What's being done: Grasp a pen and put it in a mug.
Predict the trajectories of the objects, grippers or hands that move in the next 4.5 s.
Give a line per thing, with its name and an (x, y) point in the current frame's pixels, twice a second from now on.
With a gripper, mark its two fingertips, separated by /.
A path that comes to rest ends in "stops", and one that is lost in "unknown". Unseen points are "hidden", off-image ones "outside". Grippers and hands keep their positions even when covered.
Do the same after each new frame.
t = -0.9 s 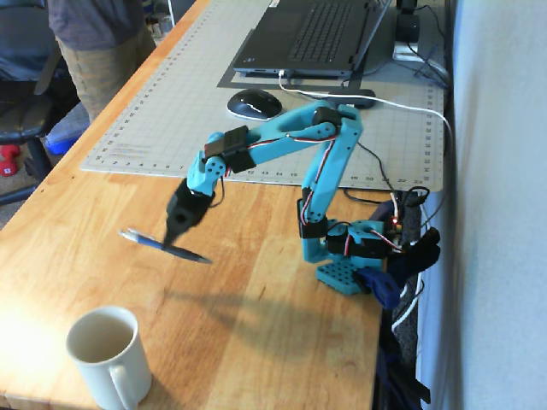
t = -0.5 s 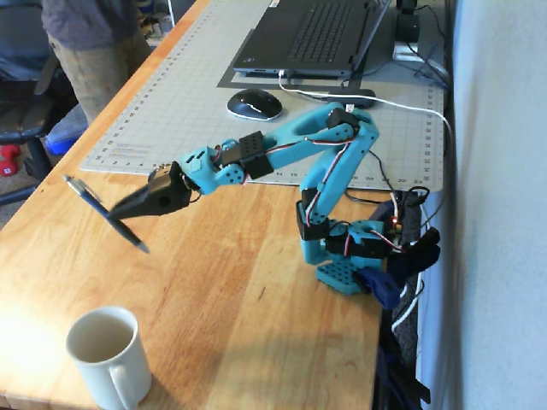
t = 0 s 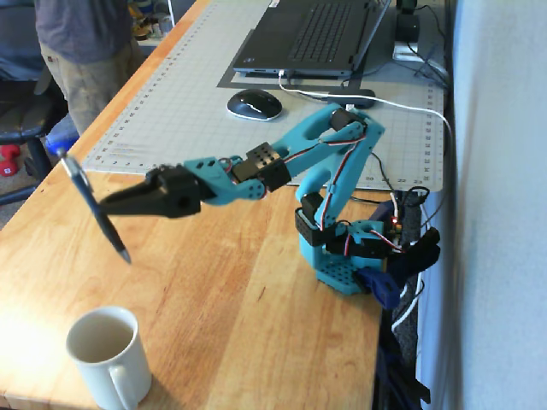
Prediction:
blue and silver pen: (95, 206) (79, 267) (80, 306) (81, 345) (98, 335) (116, 337) stops
gripper: (97, 211)/(95, 209) (84, 274)/(82, 269) (93, 317)/(90, 312) (92, 319)/(80, 298) (123, 286)/(114, 273) (217, 236)/(205, 230) (255, 238)/(248, 235) (251, 245)/(245, 242) stops

